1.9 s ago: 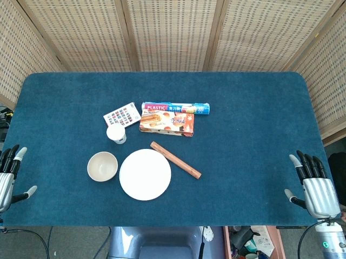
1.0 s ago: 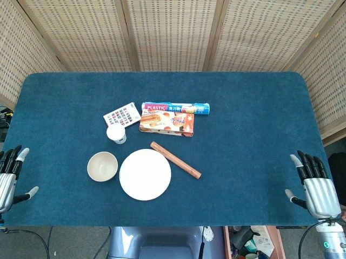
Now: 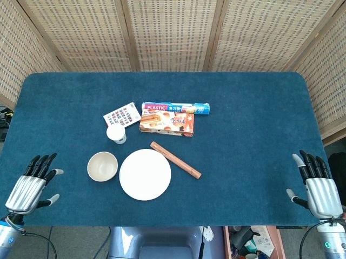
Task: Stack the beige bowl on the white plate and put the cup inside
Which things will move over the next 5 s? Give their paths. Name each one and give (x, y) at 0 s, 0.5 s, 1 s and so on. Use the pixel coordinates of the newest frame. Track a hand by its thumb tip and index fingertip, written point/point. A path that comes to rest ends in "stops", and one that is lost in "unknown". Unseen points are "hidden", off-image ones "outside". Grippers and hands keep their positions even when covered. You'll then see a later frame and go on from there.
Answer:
beige bowl: (103, 167) (103, 167) (103, 167) (103, 166) (100, 163) (105, 163) (116, 162) (135, 165) (143, 168) (145, 169) (145, 170)
left robot hand: (58, 195)/(63, 172) (74, 188)/(78, 170) (85, 184)/(89, 169) (90, 180)/(94, 169) (93, 177)/(95, 169) (96, 176)/(98, 167) (109, 176)/(112, 168) (127, 178)/(131, 171) (135, 181)/(139, 174) (134, 183)/(139, 173) (127, 178)/(135, 163)
right robot hand: (288, 189)/(294, 154) (290, 189)/(297, 154) (292, 189)/(300, 154) (293, 188)/(302, 153) (293, 188)/(302, 153) (292, 188)/(302, 153) (294, 188)/(303, 153) (297, 187)/(308, 152) (299, 187)/(312, 151) stops

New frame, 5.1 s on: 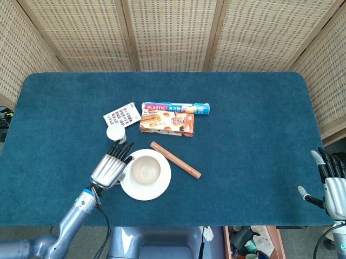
white paper cup: (116, 133) (116, 133) (116, 133) (116, 134) (116, 134) (117, 134) (132, 144) (140, 157) (141, 167) stops
left robot hand: (124, 175)/(133, 159) (102, 152)/(108, 137) (105, 146)/(110, 134) (110, 145)/(114, 135) (111, 144)/(115, 134) (110, 145)/(114, 135) (123, 153)/(129, 142) (131, 167)/(137, 156) (133, 176)/(140, 165) (132, 177)/(140, 163) (129, 173)/(137, 155)

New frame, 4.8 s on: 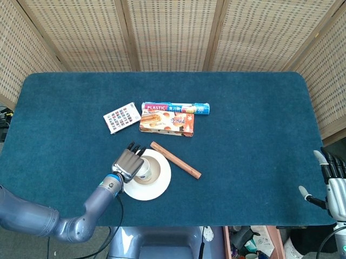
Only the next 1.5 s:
left robot hand: (130, 176)/(138, 157) (127, 168)/(136, 152) (117, 165)/(126, 147) (89, 174)/(95, 141)
right robot hand: (300, 187)/(315, 151) (299, 187)/(313, 151) (298, 187)/(311, 151) (294, 188)/(303, 153)

